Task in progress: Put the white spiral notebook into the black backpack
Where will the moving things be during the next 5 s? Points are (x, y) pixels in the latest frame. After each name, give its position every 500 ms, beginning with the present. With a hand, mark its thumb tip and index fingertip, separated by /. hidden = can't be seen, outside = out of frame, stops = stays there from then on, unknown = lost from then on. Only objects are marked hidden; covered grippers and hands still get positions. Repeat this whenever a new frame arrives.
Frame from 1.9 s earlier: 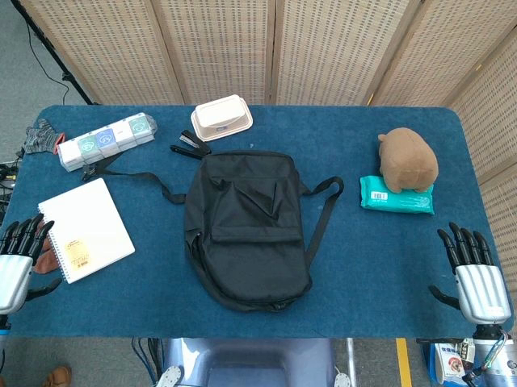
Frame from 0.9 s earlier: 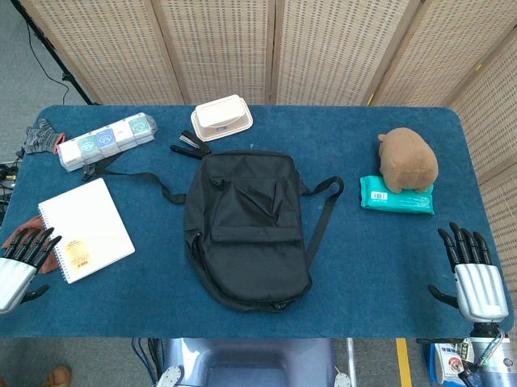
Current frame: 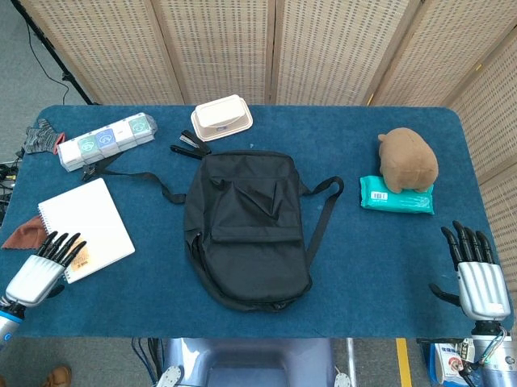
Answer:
white spiral notebook: (86, 230) (86, 230) (88, 225) (92, 217) (98, 208) (104, 200) (107, 196) (107, 192) stops
left robot hand: (64, 286)/(86, 242) (70, 286)/(95, 242) (70, 280)/(94, 236) (69, 264)/(90, 226) (71, 252)/(90, 216) (76, 241)/(94, 208) (82, 234)/(93, 216) (82, 221)/(92, 207) (81, 203)/(86, 193) stops
right robot hand: (430, 285)/(443, 227) (431, 284)/(445, 227) (432, 284)/(447, 228) (431, 287)/(444, 229) (430, 288)/(443, 230) (430, 288)/(443, 230) (430, 289)/(442, 231) (422, 297)/(427, 239) (389, 307)/(376, 251) (335, 302)/(316, 258) (312, 306)/(290, 265)

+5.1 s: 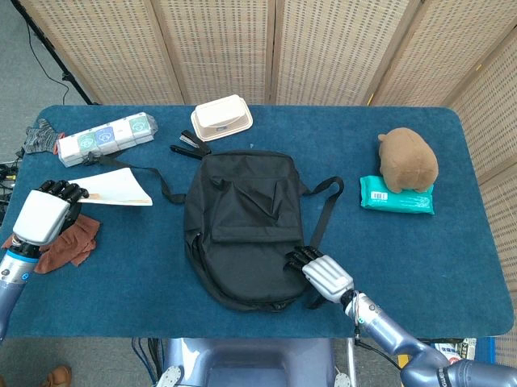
white spiral notebook: (107, 189) (106, 189) (106, 189) (105, 190) (105, 192) (107, 197) (112, 212) (127, 246) (181, 263) (222, 276) (236, 288)
left robot hand: (82, 202)/(88, 194) (81, 203)/(86, 195) (80, 203)/(85, 195) (79, 204)/(84, 196) (78, 206)/(83, 198) (78, 210)/(84, 202) (78, 219)/(87, 210) (89, 246)/(99, 235) (138, 260)/(149, 250) (187, 275)/(200, 268) (203, 287)/(215, 281)
right robot hand: (307, 306)/(284, 266) (298, 306)/(275, 265) (288, 299)/(265, 264) (282, 287)/(264, 263) (277, 274)/(267, 261) (273, 258)/(262, 245) (282, 227)/(273, 214) (288, 211)/(279, 198) (289, 212)/(279, 199) (295, 212)/(285, 199) (291, 209)/(281, 196)

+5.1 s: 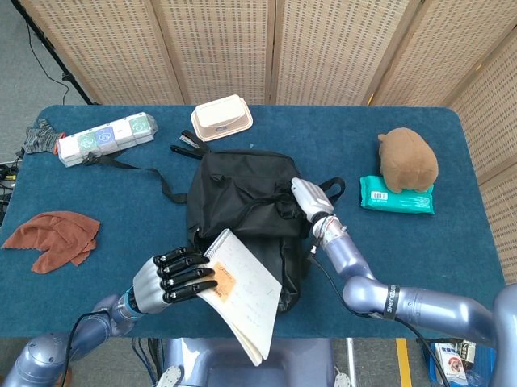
white spiral notebook: (238, 291) (238, 281) (244, 286) (244, 271) (238, 238) (243, 228) (248, 229) (251, 218) (251, 209) (248, 207) (246, 208)
black backpack: (247, 231) (247, 230) (247, 229) (247, 228) (248, 218) stops
left robot hand: (205, 289)/(217, 284) (212, 279)/(225, 274) (218, 287)/(230, 284) (216, 280)/(226, 278) (211, 252)/(218, 246) (218, 247)/(226, 242) (226, 252)/(235, 248) (233, 244)/(241, 237) (234, 236)/(242, 227) (230, 240)/(243, 225) (216, 255)/(237, 224)
right robot hand: (290, 208)/(280, 195) (285, 208)/(276, 195) (286, 202)/(276, 190) (286, 204)/(275, 190) (287, 207)/(277, 194) (282, 211)/(272, 198) (277, 206)/(267, 193) (274, 210)/(264, 198) (277, 214)/(267, 201) (284, 211)/(274, 198) (295, 207)/(286, 194)

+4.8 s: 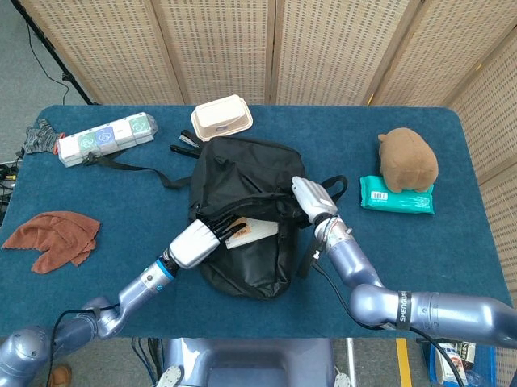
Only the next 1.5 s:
left robot hand: (227, 249)/(246, 225) (197, 255)/(216, 214) (155, 228)/(155, 177) (115, 214)/(103, 158)
right robot hand: (291, 207)/(281, 194) (298, 212)/(288, 199) (290, 235)/(278, 220) (279, 255)/(263, 233)

